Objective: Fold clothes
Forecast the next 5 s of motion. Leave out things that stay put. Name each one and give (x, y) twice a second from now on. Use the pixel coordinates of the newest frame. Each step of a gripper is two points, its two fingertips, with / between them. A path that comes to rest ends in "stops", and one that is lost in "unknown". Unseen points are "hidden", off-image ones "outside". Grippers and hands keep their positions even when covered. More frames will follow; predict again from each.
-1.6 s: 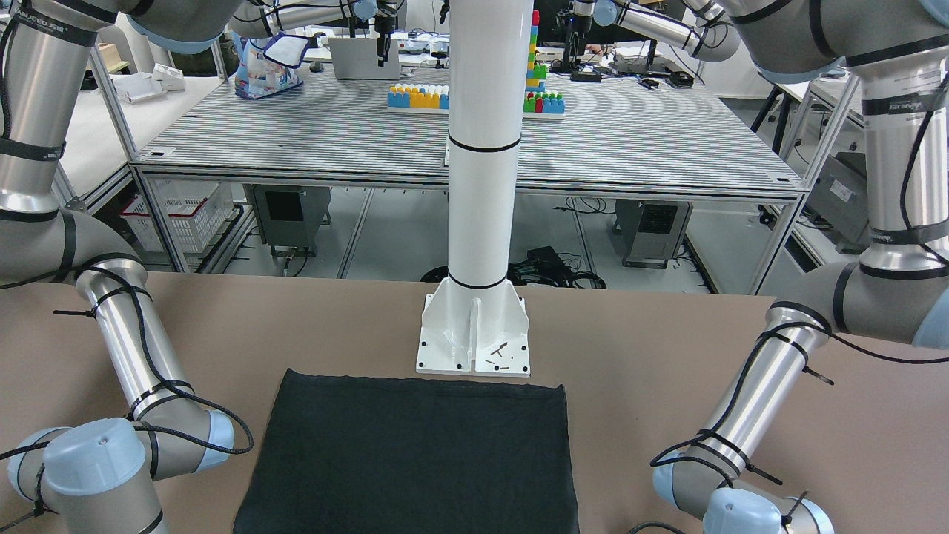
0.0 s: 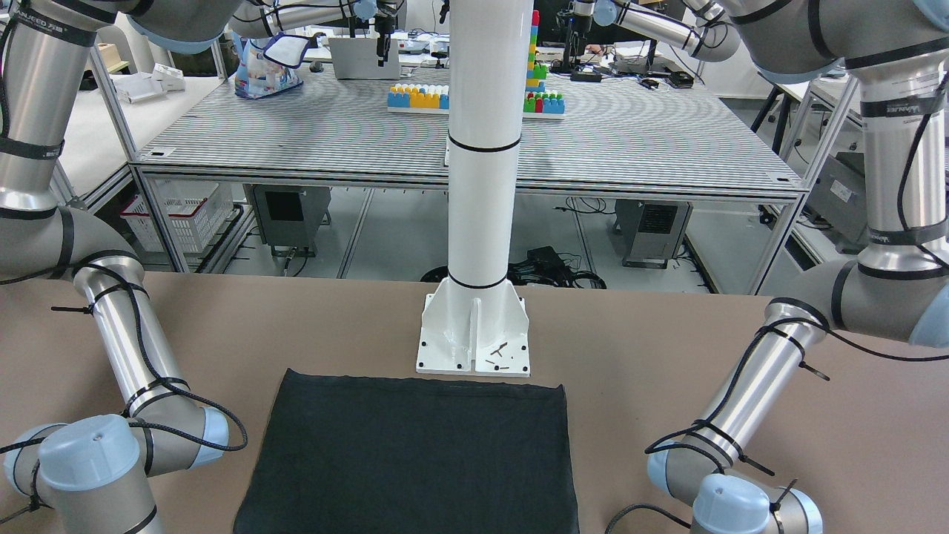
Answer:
left gripper: outside outside outside outside outside outside outside outside outside (233, 496)/(172, 512) (259, 458)/(207, 472)
right gripper: outside outside outside outside outside outside outside outside outside (581, 511)/(637, 503) (555, 473)/(610, 472)

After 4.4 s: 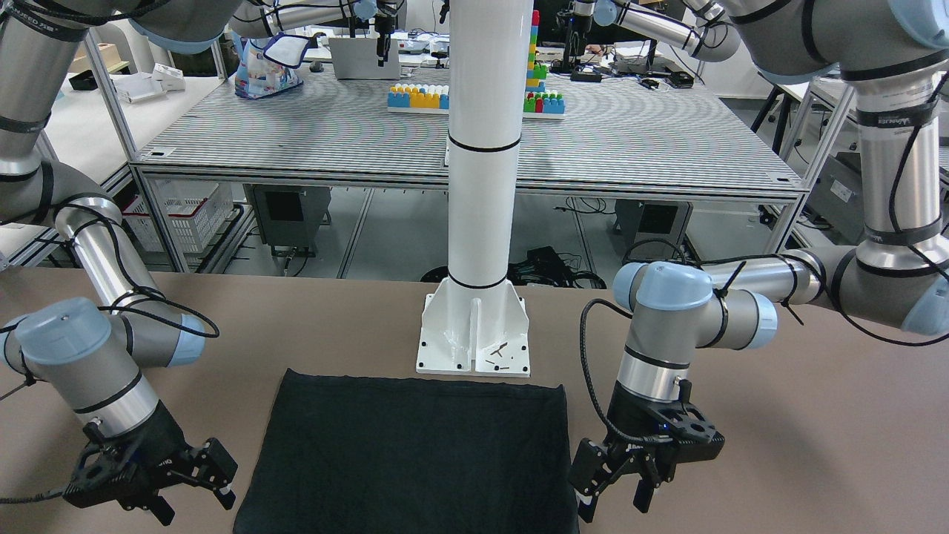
left gripper: (228, 503)/(166, 519) (255, 465)/(201, 479) (281, 427)/(235, 439) (292, 404)/(250, 416) (300, 383)/(262, 395) (303, 375)/(272, 386) (301, 381)/(280, 389) (295, 381)/(292, 386) stops
right gripper: (586, 518)/(642, 509) (559, 480)/(614, 478) (533, 442)/(587, 447) (530, 430)/(583, 437) (531, 423)/(584, 432) (531, 420)/(584, 429) (531, 420)/(584, 429) (531, 420)/(584, 429) (534, 407)/(583, 414) (537, 393)/(582, 399) (539, 386)/(581, 393)

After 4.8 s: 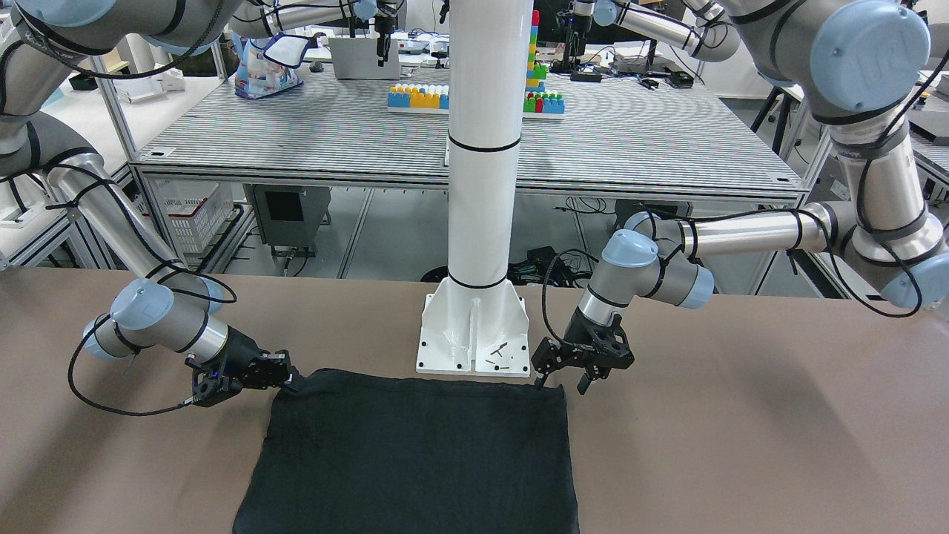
black garment: (412, 457) (412, 457) (413, 457) (416, 454) (419, 451) (421, 447) (418, 438) (416, 429) (413, 451) (408, 482) (403, 500)
left gripper: (294, 381)/(289, 386) (293, 382)/(288, 386) (292, 382)/(288, 386) (296, 371)/(292, 375) (300, 360)/(295, 363) (298, 351)/(293, 354) (277, 348)/(273, 352) (256, 345)/(253, 349) (235, 390)/(231, 395) (215, 453)/(210, 458) (197, 497)/(192, 502)
right gripper: (538, 386)/(581, 392) (539, 386)/(580, 394) (540, 386)/(579, 395) (546, 375)/(572, 381) (552, 364)/(566, 368) (557, 354)/(561, 356) (560, 348)/(565, 349) (564, 341)/(568, 342) (568, 385)/(572, 386) (576, 451)/(580, 452) (587, 504)/(593, 505)

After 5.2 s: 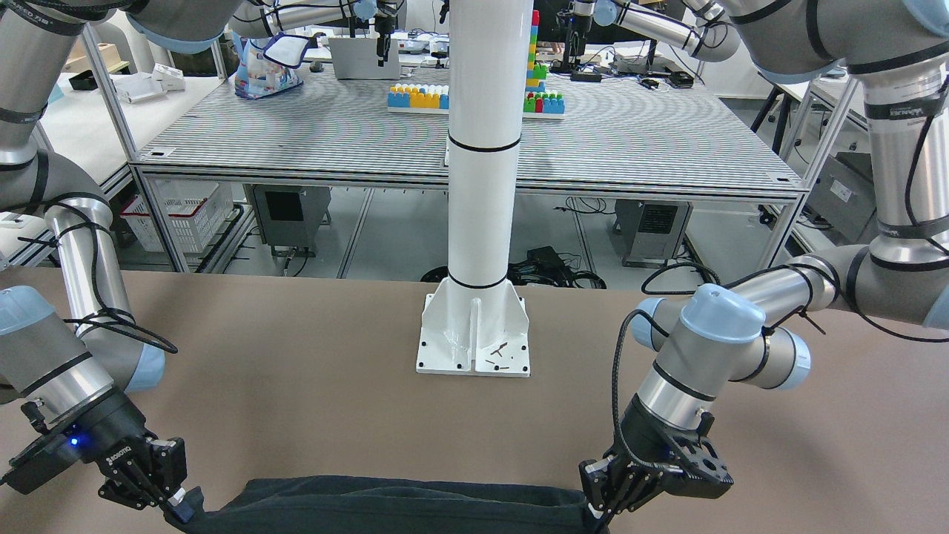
left gripper: (188, 519)/(182, 524) outside outside outside outside outside outside outside outside (249, 514)/(210, 514) (247, 521)/(216, 520)

